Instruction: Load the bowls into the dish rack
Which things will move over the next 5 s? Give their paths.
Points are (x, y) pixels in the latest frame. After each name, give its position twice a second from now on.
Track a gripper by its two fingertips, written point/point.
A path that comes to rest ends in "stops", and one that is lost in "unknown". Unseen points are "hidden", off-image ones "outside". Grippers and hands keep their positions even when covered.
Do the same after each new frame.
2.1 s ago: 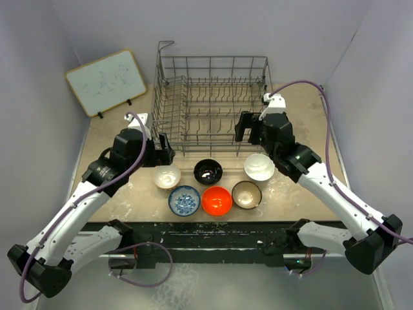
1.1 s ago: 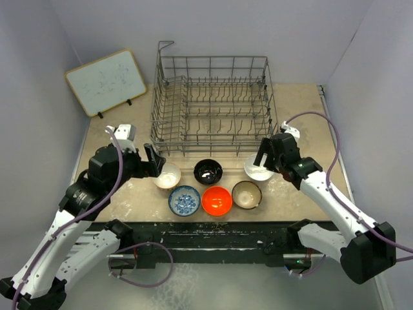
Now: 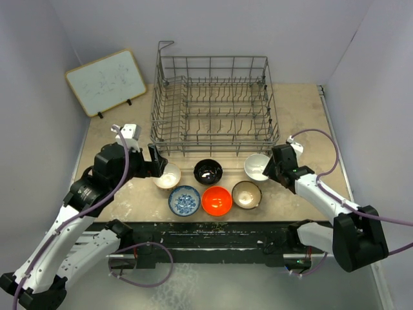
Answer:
white bowl: (259, 167) (257, 167) (265, 156) (273, 145) (270, 101) (268, 80) (264, 67) (261, 71) (261, 69) (260, 76) (258, 77)
robot's right gripper: (267, 171)/(276, 175) (269, 172)/(269, 172) (278, 169)/(278, 169) (288, 151)/(288, 151) (288, 95)/(288, 95) (283, 64)/(283, 64) (278, 59)/(278, 59) (268, 66)/(268, 66) (268, 60)/(268, 60) (263, 68)/(263, 68) (262, 67)/(263, 67)

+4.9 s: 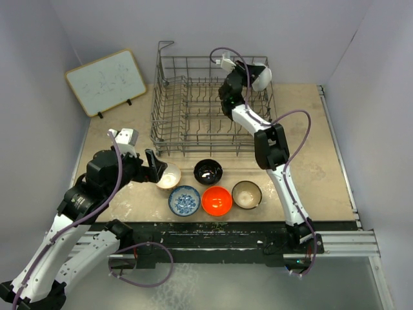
white bowl: (259, 77) (255, 78) (250, 83) (242, 92) (234, 99) (232, 99) (232, 99) (232, 99) (233, 99) (237, 92) (244, 71)
robot's right gripper: (262, 67)/(263, 66) (260, 70)/(261, 67) (254, 71)/(255, 69) (247, 75)/(249, 71) (241, 80)/(244, 75) (240, 71)/(252, 67) (235, 109)/(248, 108) (241, 103)/(253, 104) (243, 106)/(246, 106) (250, 97)/(250, 97) (261, 67)/(261, 67)

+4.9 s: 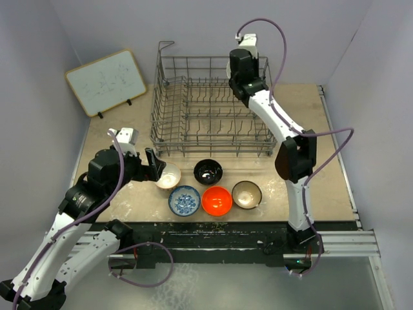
white bowl: (241, 70) (261, 78) (265, 74) (260, 83) (259, 83) (252, 77) (244, 73) (235, 77) (235, 86) stops
robot's right gripper: (259, 67)/(259, 67) (268, 72)/(268, 72) (271, 67)/(271, 67) (265, 75)/(265, 75) (265, 75)/(265, 75) (256, 66)/(256, 66) (250, 68)/(251, 67) (240, 75)/(245, 70) (235, 81)/(246, 69) (231, 80)/(245, 69) (233, 62)/(252, 52)

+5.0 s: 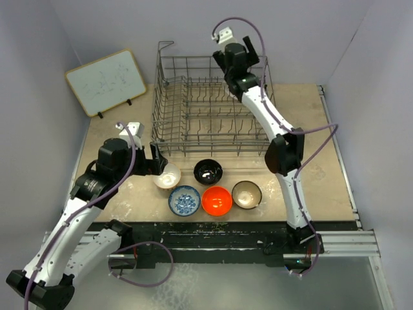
robot's left gripper: (144, 159)/(166, 161) (169, 110)/(189, 112) (208, 90)/(222, 87) (228, 86)/(239, 82) (230, 85)/(240, 81) (229, 89)/(239, 84) (231, 91)/(239, 86) (234, 86)/(240, 83) (240, 88)/(240, 88) (242, 89)/(242, 89) (243, 92)/(243, 92)
robot's right gripper: (234, 61)/(254, 51) (255, 58)/(279, 53) (266, 65)/(289, 66) (281, 60)/(304, 63) (290, 62)/(312, 66) (292, 63)/(314, 67) (293, 64)/(315, 69) (294, 65)/(316, 70) (296, 65)/(318, 70) stops

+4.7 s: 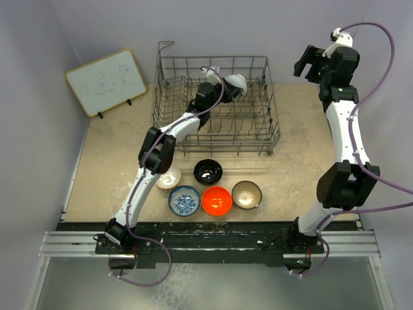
white bowl: (235, 86) (236, 91) (235, 96) (233, 98) stops
robot's left gripper: (241, 89)/(241, 89) (243, 94)/(243, 94) (235, 81)/(235, 81) (232, 79)/(232, 79) (226, 85)/(231, 83) (226, 86)/(236, 81) (230, 93)/(238, 88) (232, 99)/(240, 94) (234, 94)/(241, 89) (238, 91)/(239, 90) (233, 91)/(239, 87)

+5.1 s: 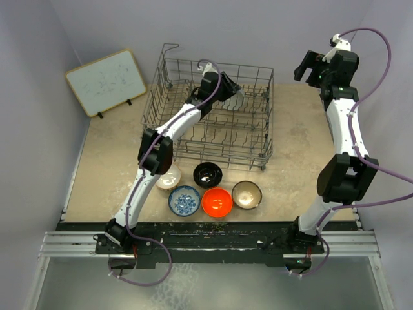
white bowl: (231, 97) (228, 95) (227, 94) (229, 76) (235, 67) (241, 76) (241, 92) (240, 100) (243, 100) (253, 104) (257, 117)
robot's left gripper: (232, 91)/(239, 87) (234, 88)/(235, 88) (235, 89)/(235, 89) (236, 79)/(236, 79) (238, 63)/(238, 63) (241, 76)/(241, 76) (240, 92)/(240, 92) (237, 97)/(237, 97) (237, 99)/(237, 99) (247, 104)/(247, 104) (252, 119)/(252, 119)

